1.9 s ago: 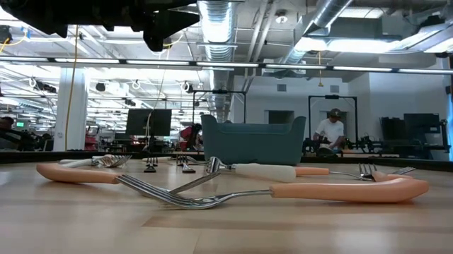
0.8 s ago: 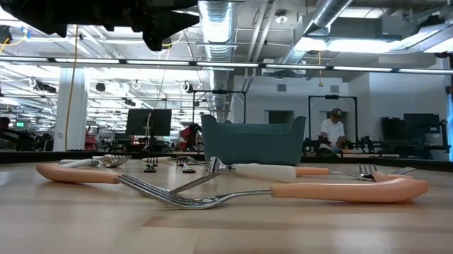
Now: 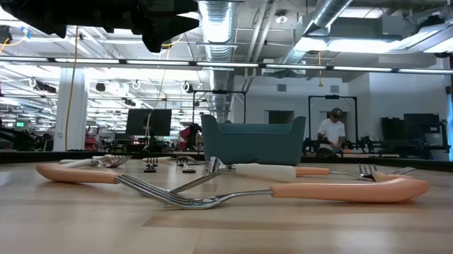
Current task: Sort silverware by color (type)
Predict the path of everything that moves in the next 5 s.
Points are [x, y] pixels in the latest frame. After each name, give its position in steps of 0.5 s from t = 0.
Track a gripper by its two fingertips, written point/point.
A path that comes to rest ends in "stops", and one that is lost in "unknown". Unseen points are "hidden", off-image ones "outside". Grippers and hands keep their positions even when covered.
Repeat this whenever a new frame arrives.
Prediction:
robot's left gripper: [198, 22]/[197, 8] [198, 21]/[198, 6] [198, 21]/[198, 7] [199, 21]/[197, 6] [202, 37]/[201, 23] [179, 82]/[184, 78] [174, 101]/[178, 97] [177, 121]/[174, 121] [178, 135]/[176, 137] [183, 131]/[178, 127] [151, 124]/[143, 125]
robot's right gripper: outside outside outside outside outside outside/[426, 4] outside/[393, 5] outside/[383, 0] outside outside outside

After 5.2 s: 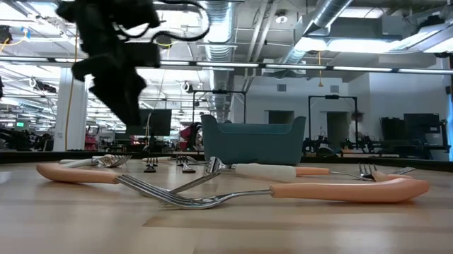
white-handled fork: [91, 162] [91, 162] [91, 162] [91, 162] [91, 162] [91, 162] [87, 163] [96, 134] [137, 57] hidden hidden
robot's left gripper: [138, 124]/[131, 125] [100, 134]/[107, 132] [87, 133]/[102, 133] [88, 135]/[104, 134] [84, 151]/[100, 154] [82, 166]/[92, 169] [87, 168]/[89, 169] [101, 144]/[103, 144] [159, 51]/[160, 48] outside outside

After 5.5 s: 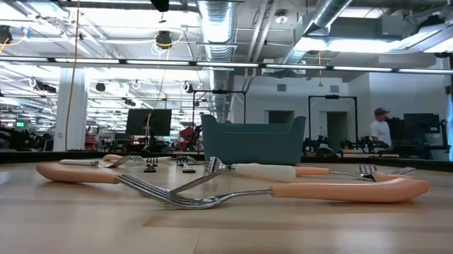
white-handled fork: hidden hidden hidden hidden hidden [181, 9] [101, 4] [13, 3] hidden hidden hidden
robot's left gripper: outside outside outside outside [189, 2]/outside [171, 4]/outside outside outside outside stops

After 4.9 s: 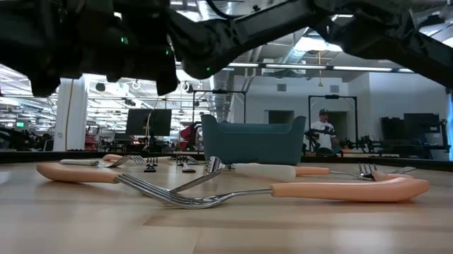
robot's left gripper: outside outside outside outside outside outside outside outside [149, 1]/outside outside [140, 38]/[143, 30]
robot's right gripper: outside outside outside outside outside outside outside outside [8, 6]/[5, 34] [206, 43]/[198, 57] [294, 33]/[289, 45]

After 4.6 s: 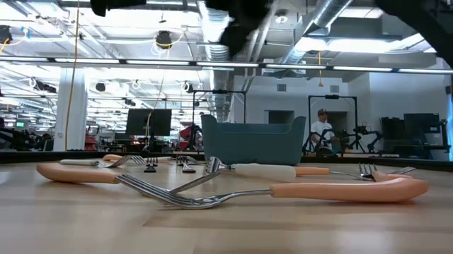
robot's left gripper: [146, 3]/outside [137, 47]/[142, 38] [132, 80]/[136, 74] [125, 122]/[127, 123] [114, 146]/[114, 151] [134, 136]/[138, 141] [131, 137]/[136, 142] [116, 144]/[128, 149] [114, 158]/[132, 159] [112, 162]/[130, 163] [118, 162]/[123, 163]
robot's right gripper: [240, 49]/[232, 62] [302, 30]/[297, 42] [308, 62]/[304, 73] [299, 66]/[295, 76] [298, 65]/[294, 75] [297, 64]/[293, 74] [297, 64]/[292, 74] [295, 61]/[291, 72] [295, 60]/[291, 71] [298, 56]/[292, 67] [297, 54]/[291, 66]

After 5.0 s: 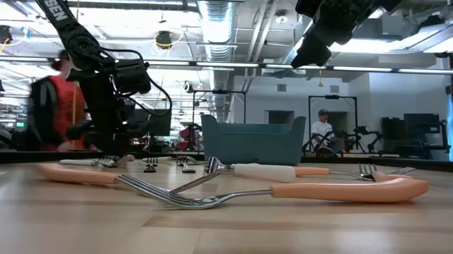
peach-handled fork: [116, 160] [121, 159] [130, 152] [163, 88] [172, 5] [177, 2] [185, 3] [192, 6] [195, 6] [202, 16] [219, 12]
robot's left gripper: [118, 162]/[123, 163] [124, 161]/[126, 161] [137, 154]/[139, 154] [168, 91]/[169, 90] outside outside outside outside outside [216, 8]/outside [214, 27]/[216, 12]
robot's right gripper: [297, 54]/[291, 66] [297, 54]/[291, 66] [297, 54]/[291, 66] [280, 36]/[276, 49] outside/[234, 1] outside outside outside outside outside [220, 21]/[220, 23]

